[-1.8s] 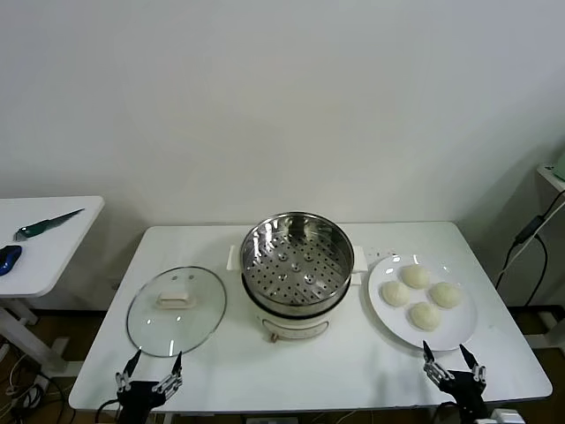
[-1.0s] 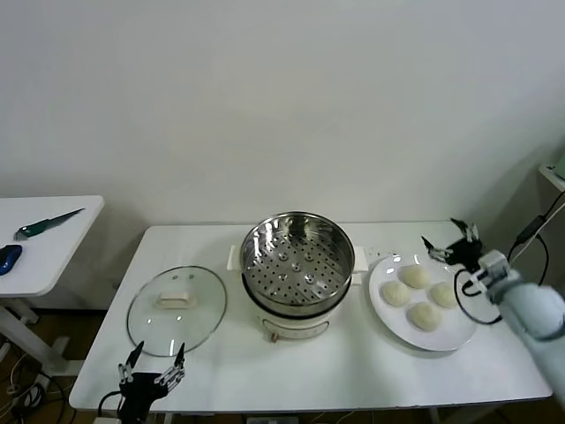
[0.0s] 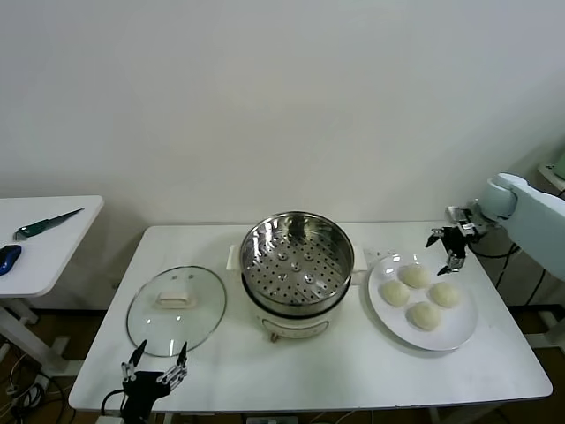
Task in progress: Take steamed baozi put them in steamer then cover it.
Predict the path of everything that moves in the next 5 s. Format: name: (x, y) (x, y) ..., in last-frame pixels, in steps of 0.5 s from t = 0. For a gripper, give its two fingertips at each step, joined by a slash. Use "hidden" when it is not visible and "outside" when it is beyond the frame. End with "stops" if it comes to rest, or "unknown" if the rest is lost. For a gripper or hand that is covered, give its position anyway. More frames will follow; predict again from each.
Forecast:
white baozi: (416, 276) (415, 276) (415, 275) (388, 217) (348, 187) (308, 219) (301, 241) (294, 243) stops
right gripper: (437, 275)/(426, 246) (425, 282)/(416, 256) (419, 285)/(411, 263) (394, 226)/(383, 205) (358, 192)/(339, 178) (323, 217)/(296, 214) (315, 237)/(287, 234) (311, 239)/(281, 233) (335, 214)/(304, 201) (396, 253)/(375, 228) (419, 297)/(410, 266)

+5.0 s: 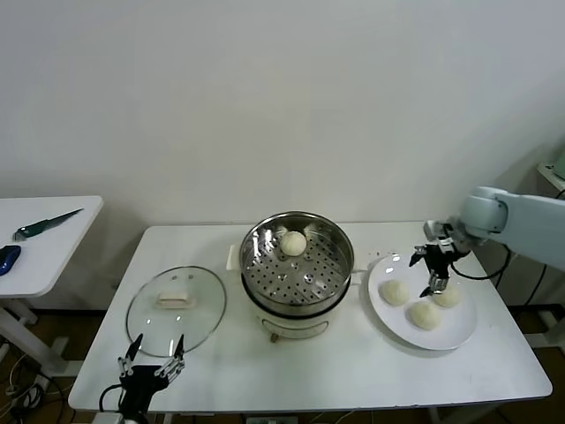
white baozi: (395, 292) (395, 292) (394, 290) (393, 288) (373, 210) (288, 223) (270, 250) (263, 262) stops
right gripper: (419, 297)/(410, 266) (406, 307)/(399, 278) (401, 302)/(396, 277) (395, 297)/(393, 276) (376, 221)/(373, 200) (292, 234)/(289, 210) (273, 261)/(267, 239) (277, 263)/(270, 239) (297, 249)/(288, 220) (394, 284)/(382, 253) (435, 311)/(423, 280)

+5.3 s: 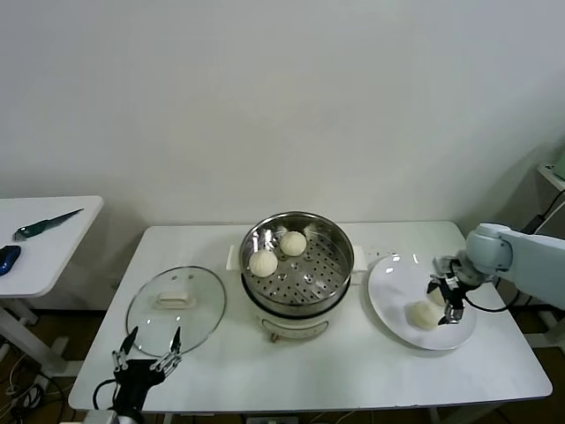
white baozi: (425, 315) (424, 314) (418, 299) (388, 248) (319, 219) (292, 264) (292, 285) stops
right gripper: (438, 324)/(427, 293) (430, 327)/(420, 297) (424, 310)/(413, 286) (399, 256)/(380, 237) (335, 219)/(306, 208) (309, 260)/(278, 255) (308, 281)/(277, 276) (312, 286)/(279, 279) (338, 265)/(304, 251) (409, 235)/(380, 210) (440, 269)/(419, 242)

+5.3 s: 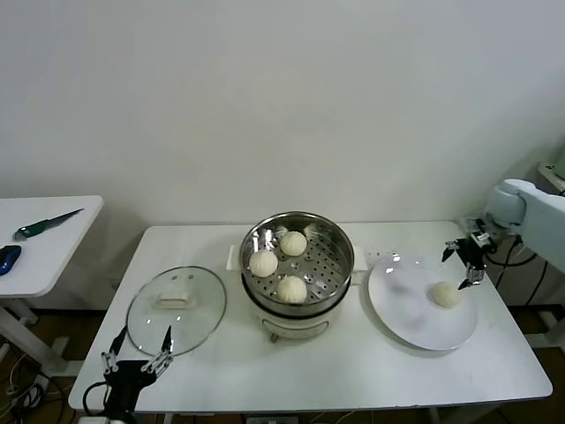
white baozi: (445, 294) (445, 294) (445, 294) (443, 284) (405, 244) (348, 219) (331, 249) (325, 263) (321, 263) stops
left gripper: (126, 325)/(170, 325) (127, 324)/(171, 324) (126, 325)/(171, 324) (127, 323)/(172, 323) (128, 320)/(172, 319) (126, 315)/(170, 315) (123, 314)/(167, 313) (123, 312)/(168, 311) (124, 311)/(168, 310) (121, 308)/(166, 307) (120, 302)/(164, 302)
right gripper: (458, 289)/(442, 261) (454, 303)/(440, 275) (451, 305)/(440, 280) (447, 295)/(439, 272) (411, 256)/(402, 232) (355, 232)/(344, 205) (337, 261)/(327, 235) (330, 273)/(322, 249) (326, 273)/(318, 248) (322, 262)/(315, 232) (309, 198)/(319, 169)

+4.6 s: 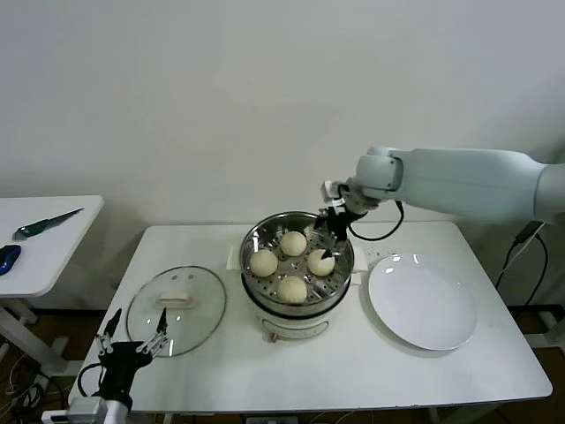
glass lid with white handle: (177, 311) (177, 311) (177, 311) (177, 311) (177, 311) (177, 311) (177, 311) (177, 311) (177, 311) (174, 309) (163, 283)
left gripper: (121, 307)/(165, 307) (119, 301)/(163, 300) (113, 292)/(157, 292) (98, 294)/(143, 299) (88, 300)/(124, 312) (132, 302)/(146, 319) (162, 289)/(170, 307) (167, 277)/(171, 300) (165, 283)/(168, 298) (166, 284)/(168, 296) (151, 259)/(153, 271)
right gripper: (321, 259)/(314, 228) (306, 183)/(320, 155) (364, 178)/(389, 158) (418, 233)/(450, 224) (431, 304)/(466, 300) (428, 323)/(466, 324) (434, 333)/(473, 335) (439, 335)/(479, 336) stops

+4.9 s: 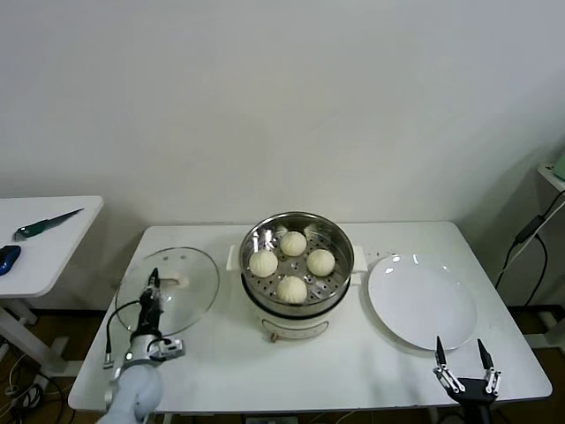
glass lid with white handle: (167, 291) (147, 249) (215, 232) (273, 245) (297, 254) stops
left gripper: (156, 268)/(158, 280) (130, 223)/(132, 237) (199, 202)/(200, 216) (260, 213)/(261, 227) (286, 222)/(288, 235) (289, 226)/(291, 241) (290, 227)/(293, 244) (278, 229)/(286, 249) (206, 245)/(238, 263) (137, 281)/(177, 286) (139, 304)/(178, 305)
right gripper: (438, 336)/(478, 338) (439, 333)/(479, 336) (434, 324)/(474, 326) (434, 321)/(474, 323) (435, 323)/(475, 325) (435, 326)/(475, 329) (435, 326)/(475, 329) (434, 325)/(474, 328) (431, 323)/(470, 326) stops

